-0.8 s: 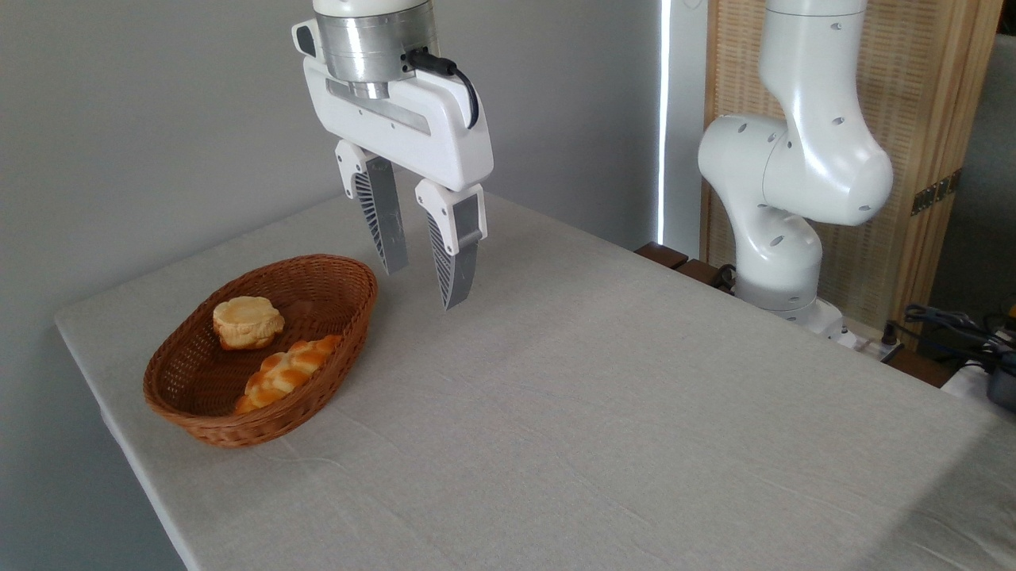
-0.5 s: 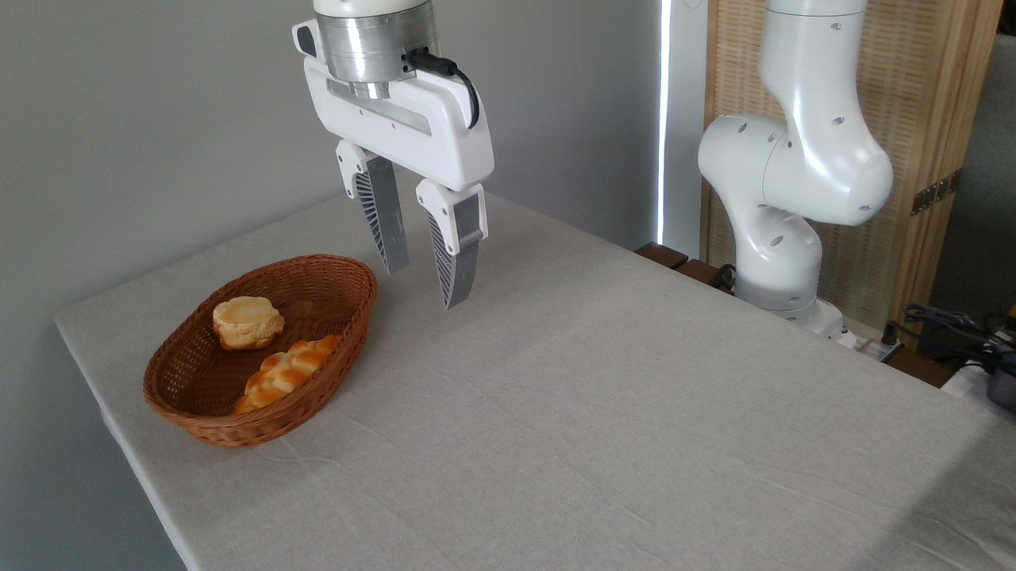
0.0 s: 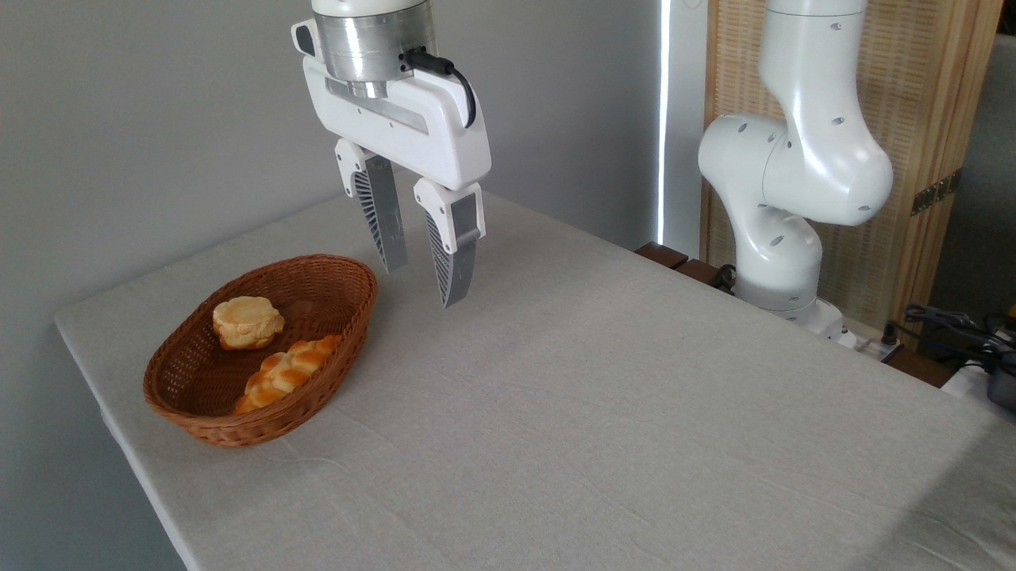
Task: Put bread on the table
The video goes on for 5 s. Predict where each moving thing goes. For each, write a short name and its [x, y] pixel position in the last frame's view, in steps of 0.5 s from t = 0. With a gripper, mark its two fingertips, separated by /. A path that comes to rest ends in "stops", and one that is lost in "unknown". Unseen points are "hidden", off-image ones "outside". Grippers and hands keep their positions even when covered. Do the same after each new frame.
round pale bread bun: [248, 324] [248, 324] [248, 324] [248, 324] [248, 324] [248, 324] [248, 324] [248, 324] [246, 325] [244, 325] [308, 353]
robot gripper: [395, 270]/[452, 303] [400, 268]/[456, 301] [400, 268]/[456, 301] [391, 265]/[444, 299] [348, 251]/[386, 288] [300, 235]/[322, 274] [262, 247]/[264, 282] [254, 292]/[251, 324] [254, 319]/[251, 347] [249, 320]/[248, 338] [305, 342]/[318, 360]

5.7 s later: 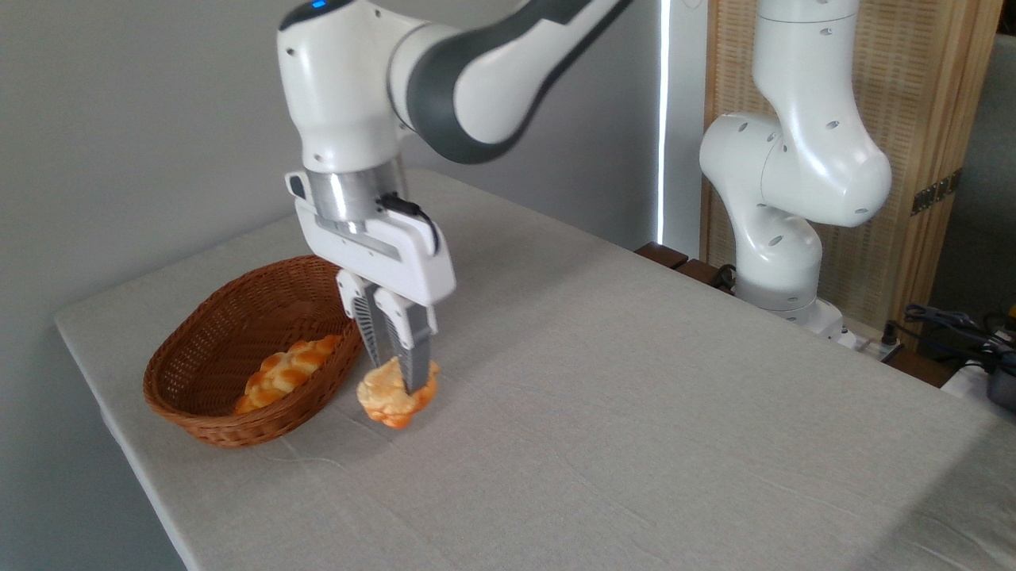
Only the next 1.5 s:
round pale bread bun: [397, 392] [412, 392] [422, 397] [430, 409]
robot gripper: [384, 373]/[417, 390] [398, 377]/[436, 396] [384, 352]/[435, 377] [347, 292]/[404, 321]

